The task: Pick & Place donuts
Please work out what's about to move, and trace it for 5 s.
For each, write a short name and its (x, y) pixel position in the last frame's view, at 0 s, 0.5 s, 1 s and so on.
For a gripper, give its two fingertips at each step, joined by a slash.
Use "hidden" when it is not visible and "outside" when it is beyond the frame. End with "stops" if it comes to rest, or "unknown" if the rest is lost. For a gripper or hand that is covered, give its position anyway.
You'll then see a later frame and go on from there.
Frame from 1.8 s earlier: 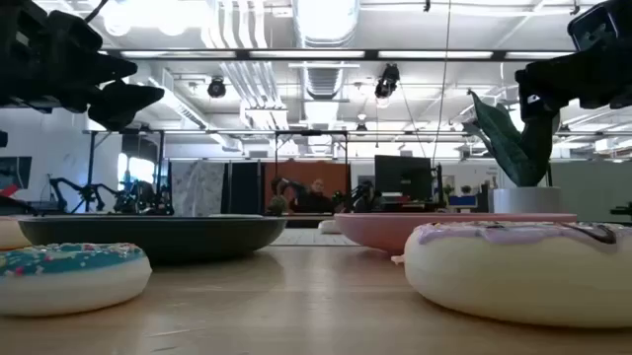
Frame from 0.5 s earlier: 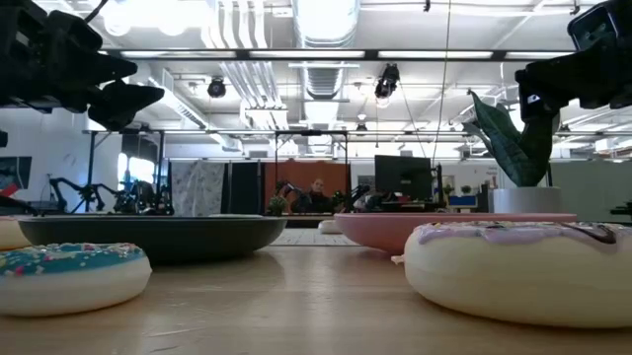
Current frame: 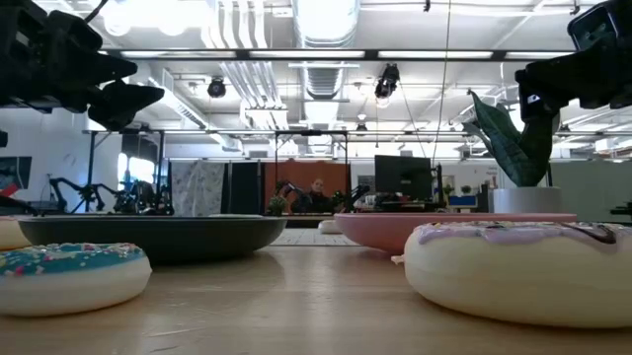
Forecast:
robot's right gripper: (525, 71)/(518, 76) (525, 71)/(518, 76) (522, 70)/(517, 78) (501, 59)/(499, 68) (517, 187)/(533, 201) (514, 188)/(538, 195) (512, 214)/(536, 218) (512, 216)/(533, 220) (506, 235)/(520, 237) (476, 209)/(476, 210) (351, 69)/(351, 69)

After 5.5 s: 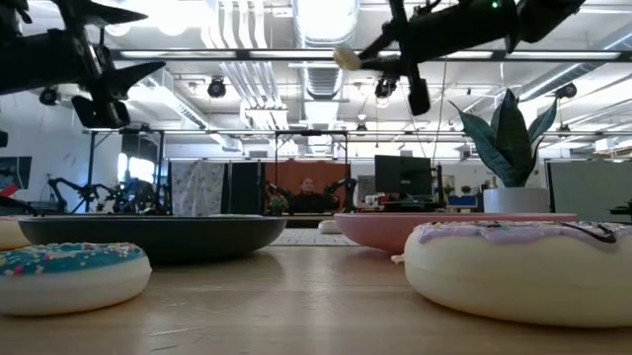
yellow donut: (347, 58) (347, 47) (271, 12) hidden hidden hidden hidden hidden hidden hidden hidden
robot's left gripper: (165, 70)/(157, 30) (174, 96)/(173, 66) (193, 62)/(184, 37) (215, 36)/(207, 15) outside outside outside outside outside outside outside
robot's right gripper: (347, 69)/(348, 70) (343, 47)/(344, 47) (265, 5)/(266, 5) outside outside outside outside outside outside outside outside

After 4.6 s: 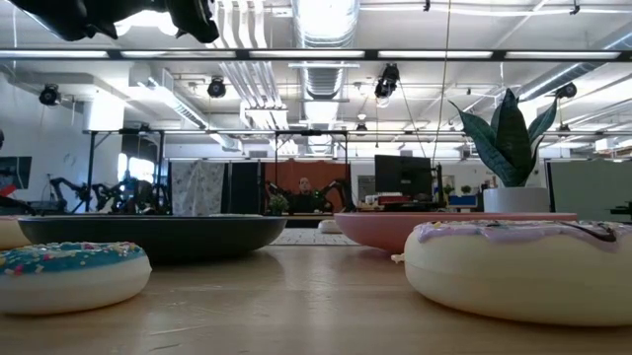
yellow donut: hidden hidden (238, 61) (188, 135) (135, 186) (131, 203) hidden hidden hidden (156, 228) (219, 111)
dark plate: (153, 239) (153, 239) (153, 239) (153, 239) (153, 239) (156, 239) (158, 239) (158, 239) (157, 239) (178, 239) (178, 239)
robot's left gripper: outside outside (239, 61)/(240, 57) (183, 137)/(184, 133) (133, 187)/(133, 183) (121, 231)/(126, 221) (142, 198)/(149, 183) (138, 194)/(130, 179) (127, 243)/(108, 234) (151, 230)/(150, 230) (214, 102)/(214, 102)
robot's right gripper: outside outside outside (354, 15)/(378, 23) (349, 31)/(372, 38) (347, 39)/(371, 46) (348, 44)/(371, 50) (348, 49)/(371, 56) (350, 56)/(373, 63) (352, 61)/(374, 67) (287, 33)/(308, 60)

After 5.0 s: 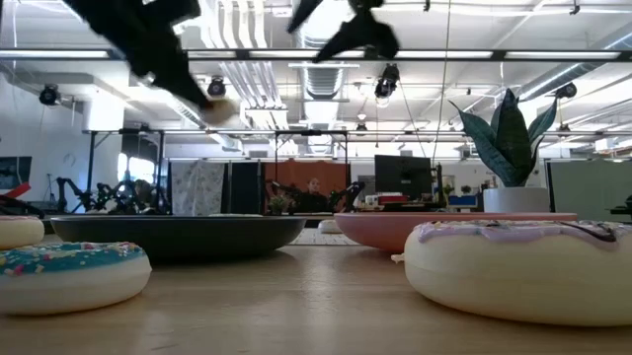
yellow donut: (219, 111) (235, 12) (256, 19) (266, 18) (272, 27) (263, 71) (244, 153) (245, 204) (245, 222) (240, 226) hidden
robot's left gripper: (214, 102)/(214, 102) (231, 9)/(231, 9) (251, 12)/(251, 12) (261, 11)/(261, 11) (258, 20)/(262, 18) (200, 37)/(206, 27) (169, 74)/(174, 63) (161, 90)/(166, 75) (163, 87)/(168, 72) (158, 89)/(162, 73) (145, 98)/(151, 83)
robot's right gripper: (287, 33)/(308, 60) outside/(271, 24) outside/(271, 23) (265, 17)/(274, 34) (273, 37)/(274, 37) (266, 81)/(266, 82) (252, 190)/(252, 190) (257, 216)/(257, 215) (255, 228)/(254, 222) (268, 233)/(255, 215) (293, 141)/(293, 139)

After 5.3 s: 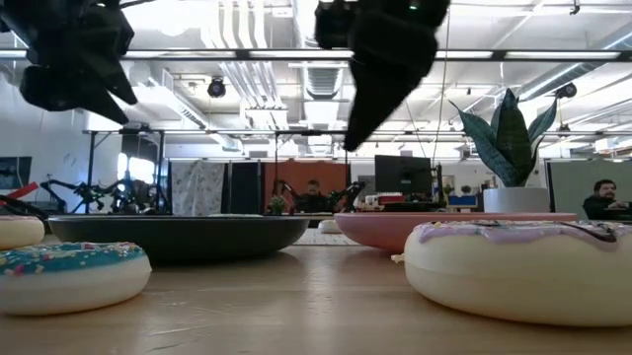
red-frosted donut: hidden hidden hidden hidden hidden (170, 177) (197, 164) (203, 189) (203, 217) hidden hidden
robot's left gripper: (125, 115)/(133, 101) (112, 150)/(124, 145) (141, 186)/(154, 183) (137, 225)/(149, 223) (134, 232)/(142, 231) (163, 192)/(163, 192) (209, 160)/(210, 160) (205, 196)/(205, 196) (207, 224)/(207, 224) (200, 213)/(216, 204) (185, 189)/(201, 178)
robot's right gripper: (350, 152)/(353, 151) (372, 142)/(386, 147) (345, 127)/(361, 132) (345, 132)/(361, 136) (345, 134)/(361, 137) (347, 121)/(363, 126) (345, 114)/(364, 122) (364, 114)/(381, 123) (368, 117)/(379, 124) (358, 117)/(370, 123) (339, 169)/(358, 176)

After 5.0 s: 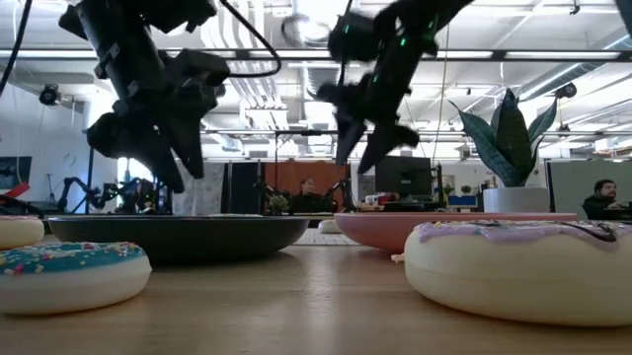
white donut: (334, 227) (334, 227) (334, 227) (321, 206) (309, 186) (289, 168) (241, 159) (237, 177) (234, 196) (230, 211) (227, 210)
robot's left gripper: (185, 189)/(201, 178) (205, 116)/(219, 98) (206, 107)/(220, 89) (202, 111)/(216, 94) (200, 114)/(213, 97) (156, 132)/(170, 119) (126, 115)/(140, 104) (128, 115)/(139, 104) (127, 114)/(136, 104) (165, 77)/(164, 48) (190, 141)/(186, 113)
robot's right gripper: (339, 169)/(358, 176) (339, 213)/(356, 216) (328, 221)/(344, 222) (334, 227)/(346, 227) (332, 224)/(333, 224) (294, 171)/(294, 171) (240, 167)/(240, 167) (225, 233)/(230, 235) (227, 219)/(262, 232) (235, 218)/(268, 229) (231, 215)/(264, 227)

